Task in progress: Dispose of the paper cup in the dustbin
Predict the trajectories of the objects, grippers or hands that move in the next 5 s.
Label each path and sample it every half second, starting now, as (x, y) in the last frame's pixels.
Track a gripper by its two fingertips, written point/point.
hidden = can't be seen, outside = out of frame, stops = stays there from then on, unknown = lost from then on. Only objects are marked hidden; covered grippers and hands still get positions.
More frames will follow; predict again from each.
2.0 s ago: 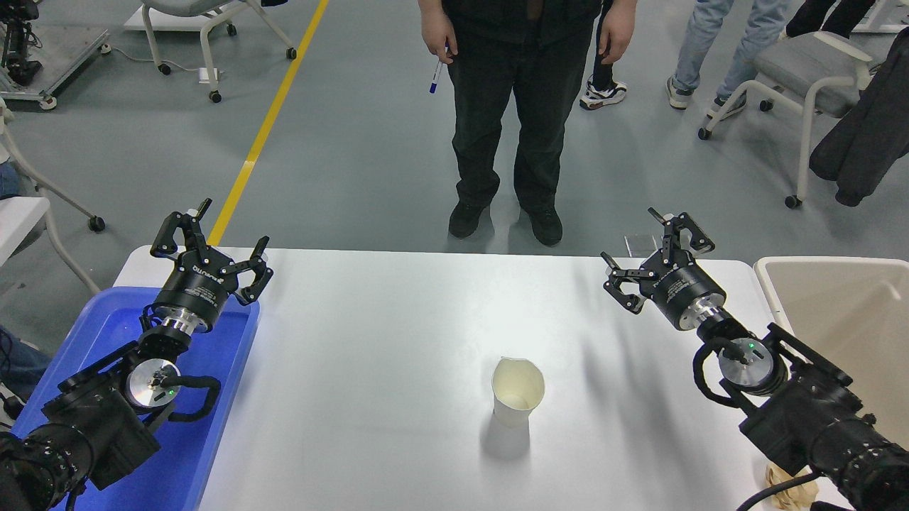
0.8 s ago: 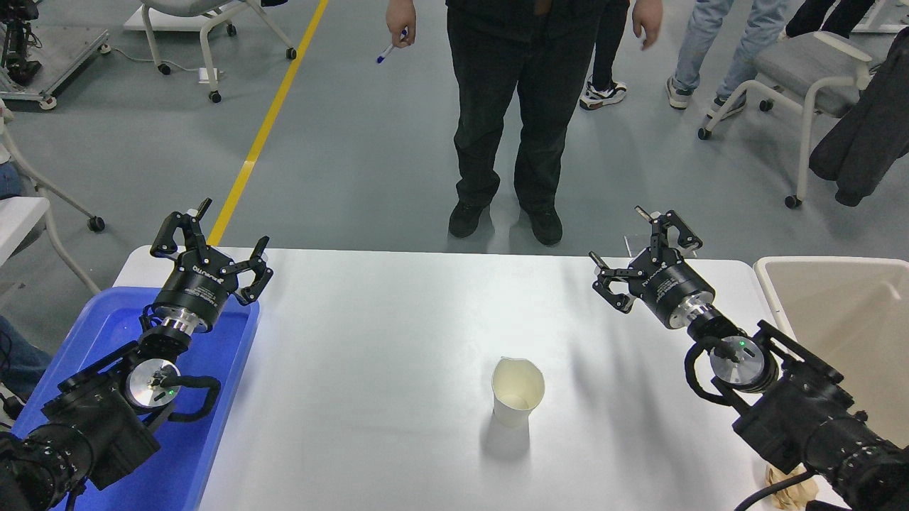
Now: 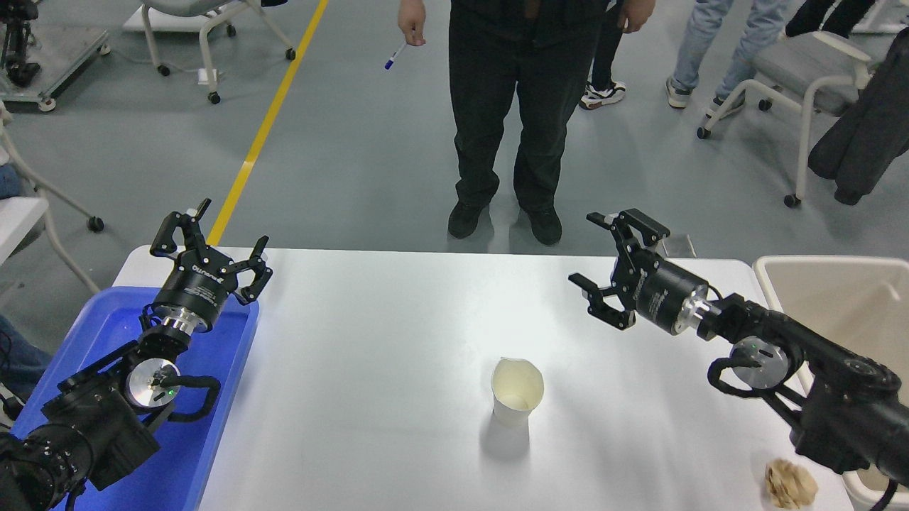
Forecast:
white paper cup: (517, 390) (517, 390) (517, 390) (517, 390) (517, 390) (517, 390) (517, 390) (515, 391) (513, 385) (533, 354) (585, 296)
right gripper: (589, 217)/(571, 277) (550, 289)/(575, 327) (557, 338)/(564, 345) (537, 360)/(545, 365) (521, 370)/(532, 375) (512, 377)/(524, 381) (510, 385)/(522, 389) (515, 385)/(525, 389) (530, 380)/(538, 383) (553, 350)/(561, 353) (611, 295)/(619, 298)

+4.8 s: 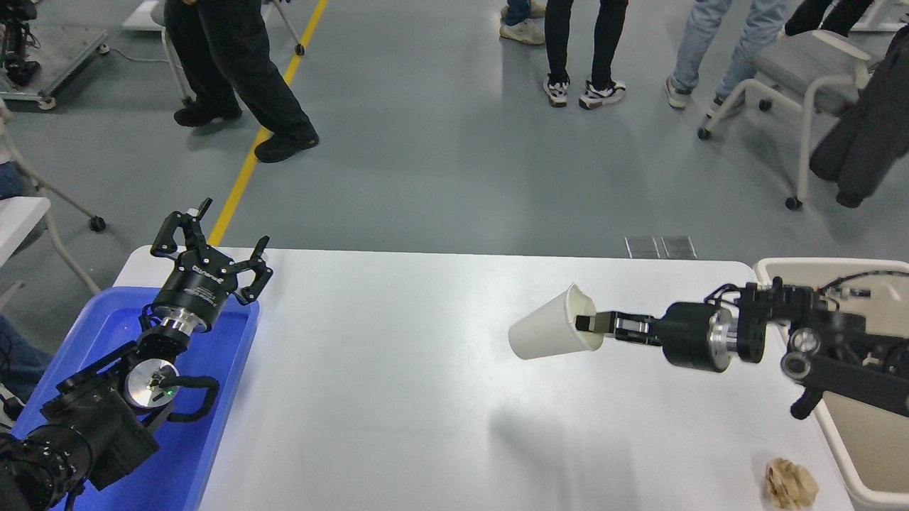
white paper cup: (555, 325) (636, 246) (720, 171) (819, 134) (886, 230) (898, 315) (891, 355) (883, 367) hidden hidden hidden
right gripper: (577, 322)/(585, 324) (668, 249)/(675, 255) (760, 181)/(765, 191) (854, 155)/(853, 168) outside outside (903, 370)/(893, 383) (903, 372)/(885, 384) (904, 376)/(861, 410) (879, 348)/(827, 395) (807, 272)/(767, 323)

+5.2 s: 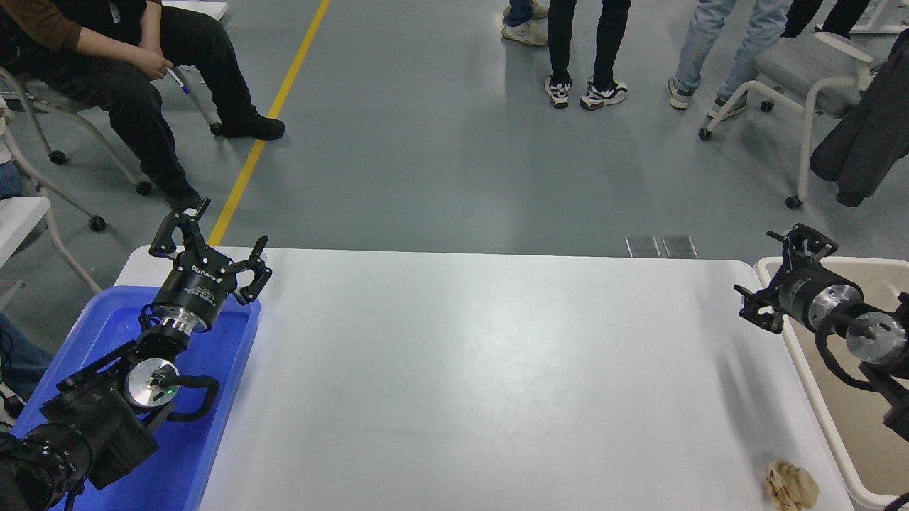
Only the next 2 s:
right gripper: (768, 233)/(736, 288) (673, 184)/(651, 243) (577, 180)/(556, 237) (533, 177)/(509, 236) (565, 179)/(528, 231)

